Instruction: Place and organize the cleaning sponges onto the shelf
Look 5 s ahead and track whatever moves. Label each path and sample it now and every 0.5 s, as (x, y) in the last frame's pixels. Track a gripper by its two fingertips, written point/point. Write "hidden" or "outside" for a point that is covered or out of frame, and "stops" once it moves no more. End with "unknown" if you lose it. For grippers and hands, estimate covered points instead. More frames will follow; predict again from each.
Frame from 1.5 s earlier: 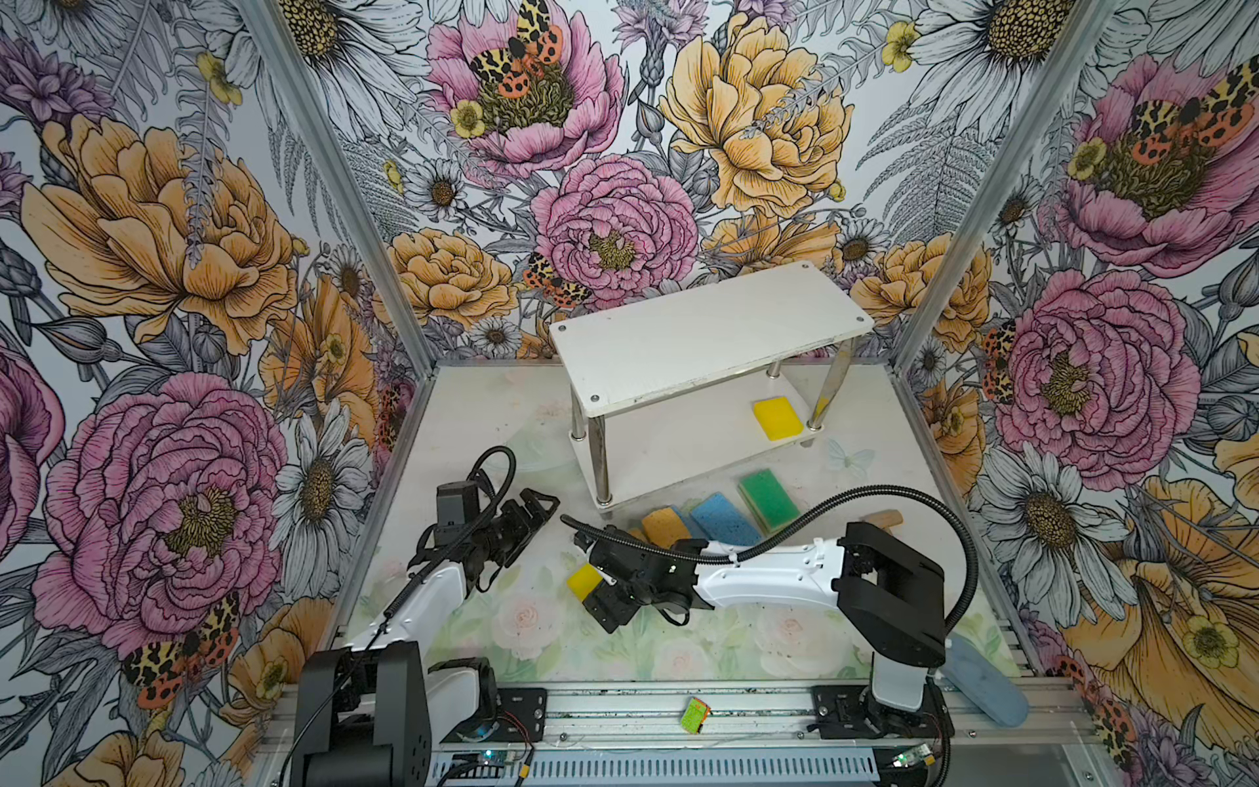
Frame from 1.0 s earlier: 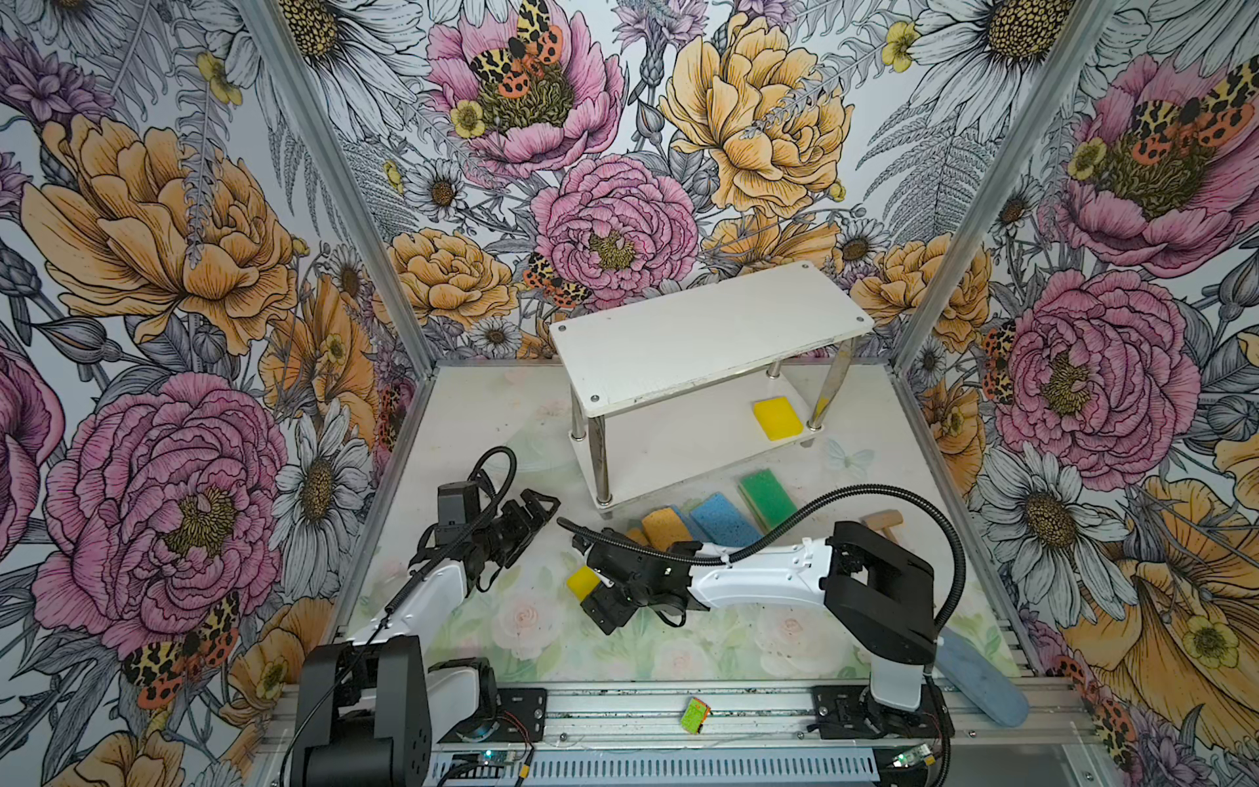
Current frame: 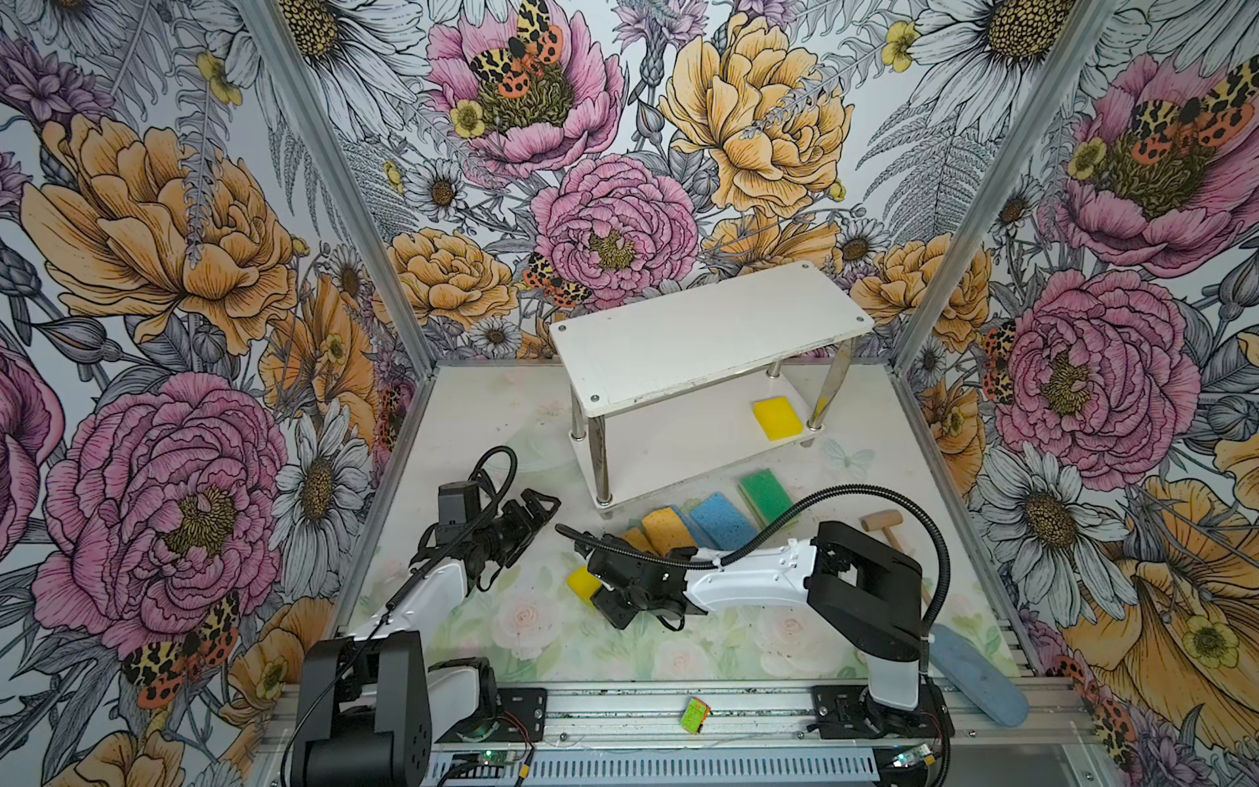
yellow sponge: (590, 588) (633, 546) (677, 504) (701, 475) (724, 446) (743, 422) stops
robot's right gripper: (597, 604)/(615, 584) (599, 593)/(614, 575) (678, 524)/(694, 513) (737, 482)/(754, 475) (739, 451)/(755, 445) (742, 437)/(757, 432) stops

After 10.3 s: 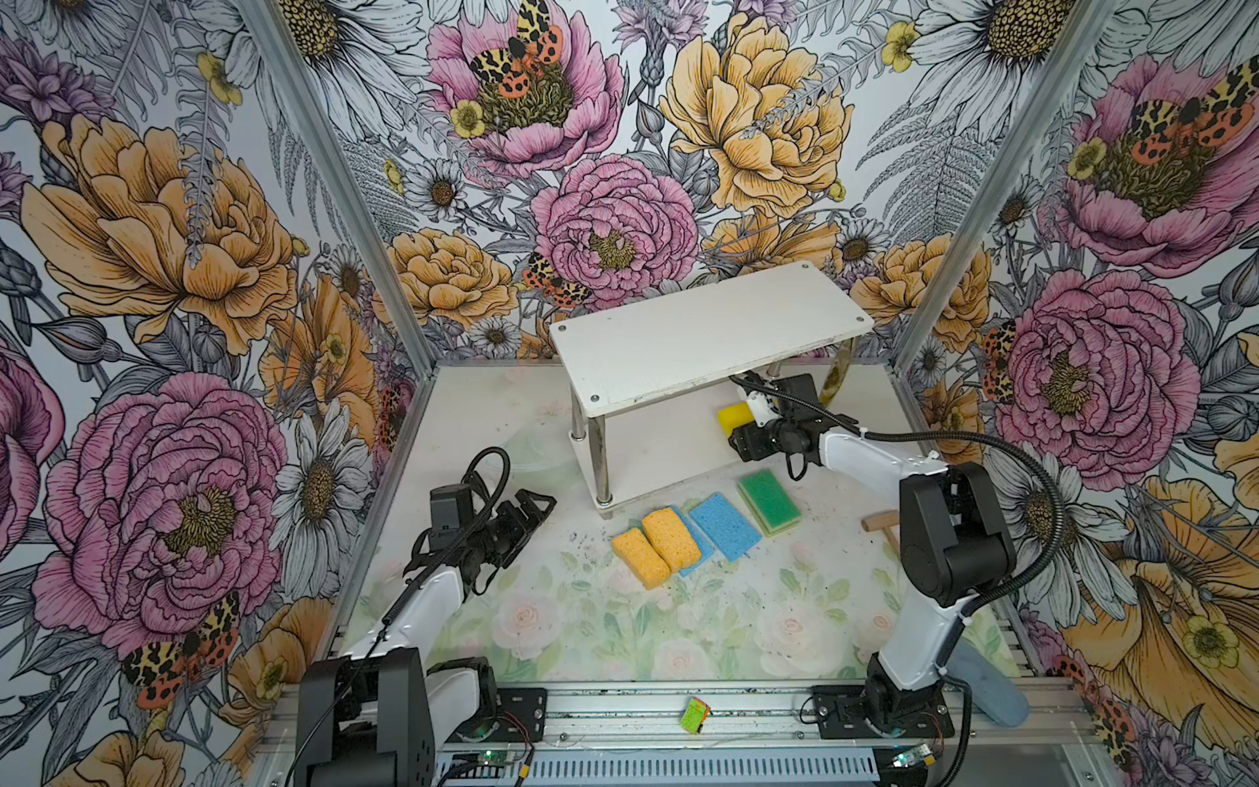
robot's right gripper: (732, 441)/(761, 429) (732, 441)/(762, 429) (731, 441)/(762, 429) (736, 435)/(767, 422) (730, 453)/(763, 438) (692, 528)/(724, 507) (668, 563)/(701, 540) stops

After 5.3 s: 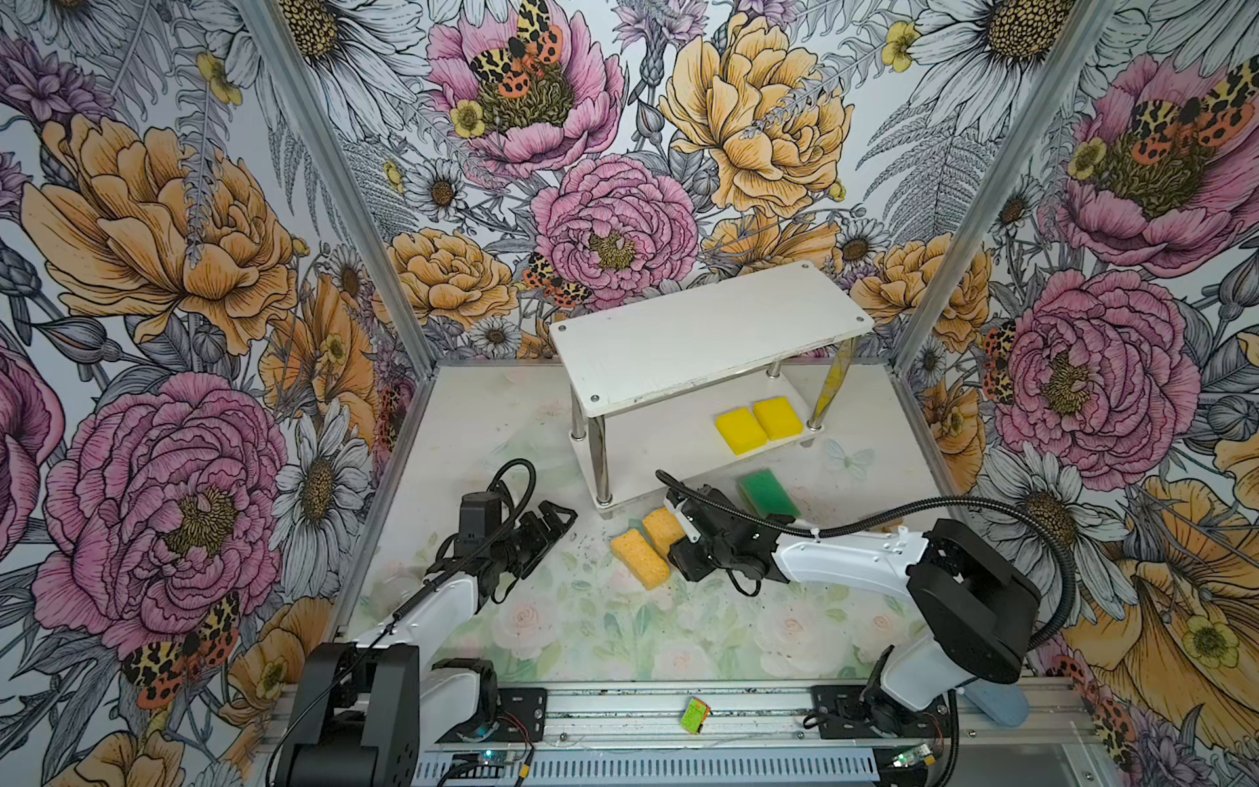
orange sponge: (669, 535) (685, 506) (729, 450) (720, 433) (708, 429) (699, 432) stops
robot's right gripper: (672, 556)/(694, 542) (684, 533)/(707, 520) (729, 478)/(752, 469) (716, 450)/(738, 441) (706, 453)/(728, 443) (695, 450)/(717, 441) stops

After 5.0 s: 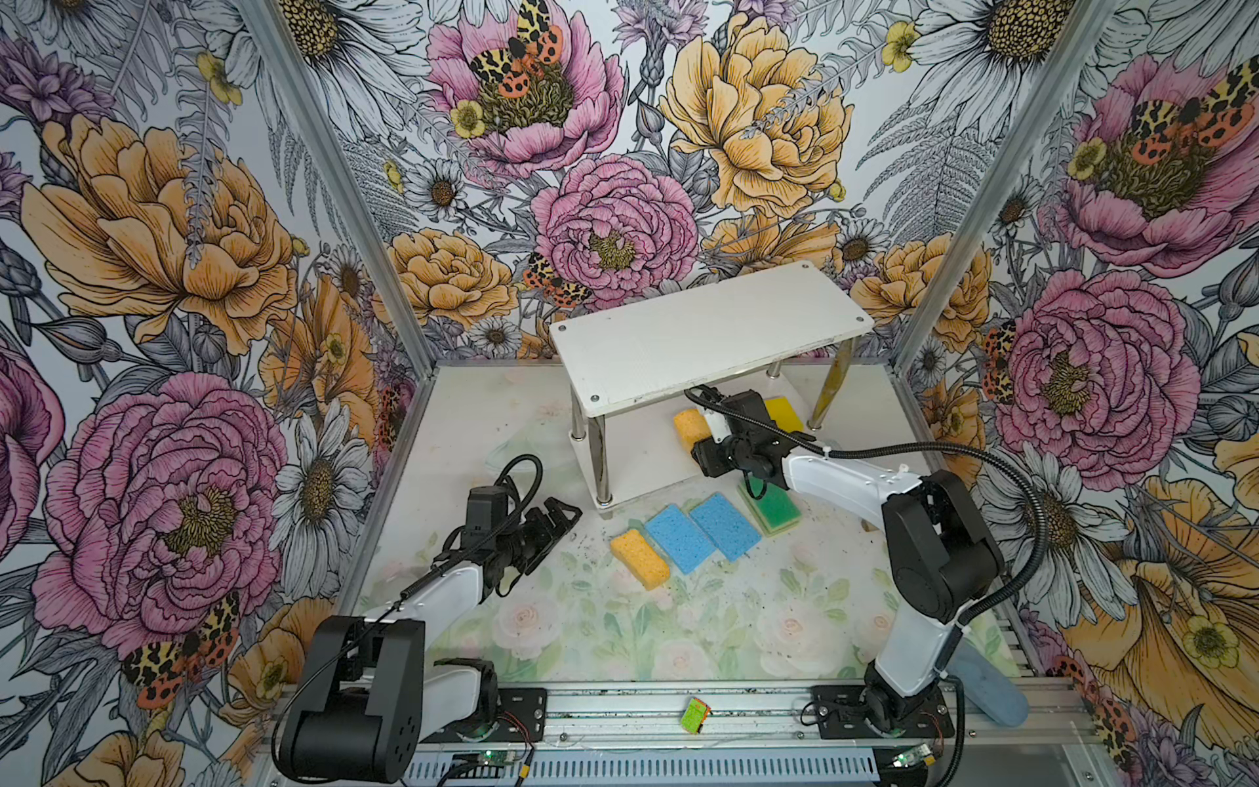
robot's right gripper: (695, 453)/(718, 443) (693, 453)/(720, 441) (693, 452)/(723, 439) (693, 452)/(726, 435) (676, 507)/(707, 483) (644, 581)/(673, 552) (629, 591)/(658, 561) (630, 582)/(660, 552) stops

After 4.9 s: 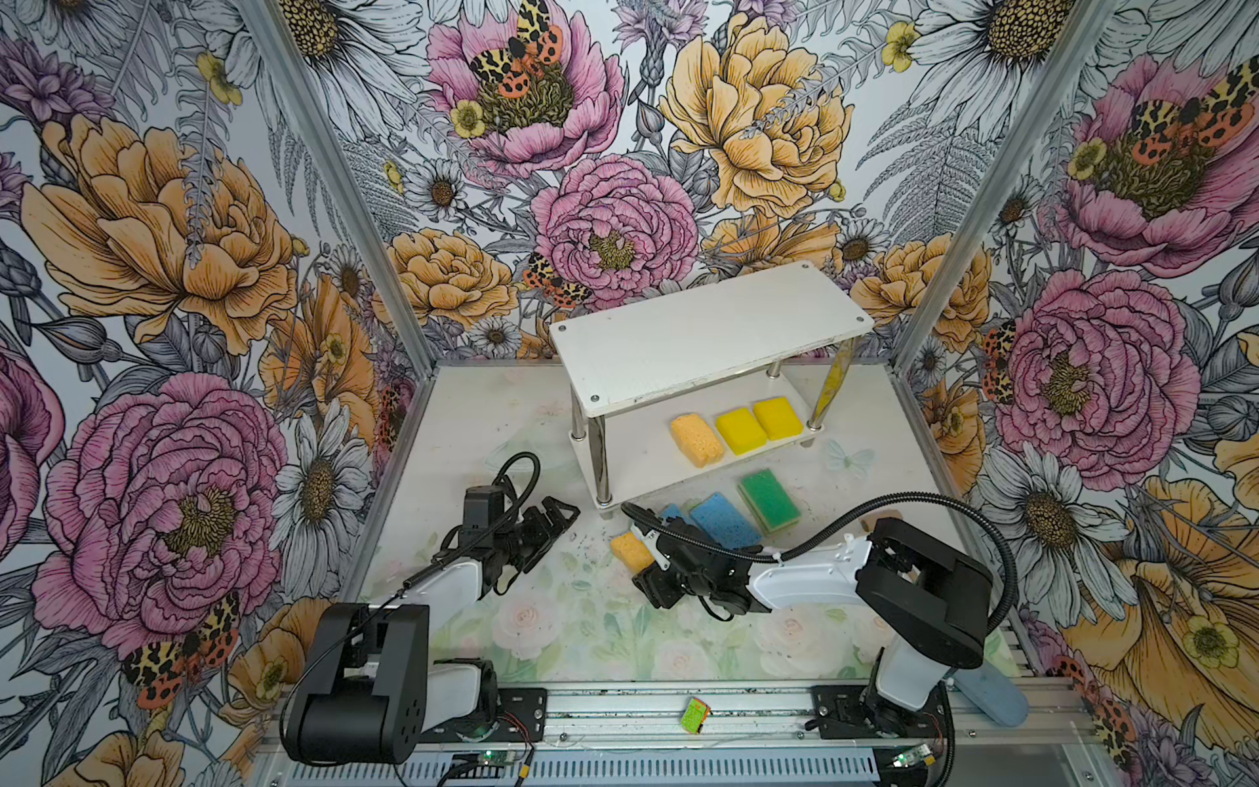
orange sponge: (639, 557) (638, 553) (643, 529) (685, 462) (661, 456) (654, 458) (649, 457) stops
robot's right gripper: (635, 580)/(659, 560) (640, 575)/(655, 562) (647, 551)/(663, 538) (681, 488)/(699, 480) (659, 477)/(676, 470) (653, 476)/(670, 469) (646, 472)/(664, 466) stops

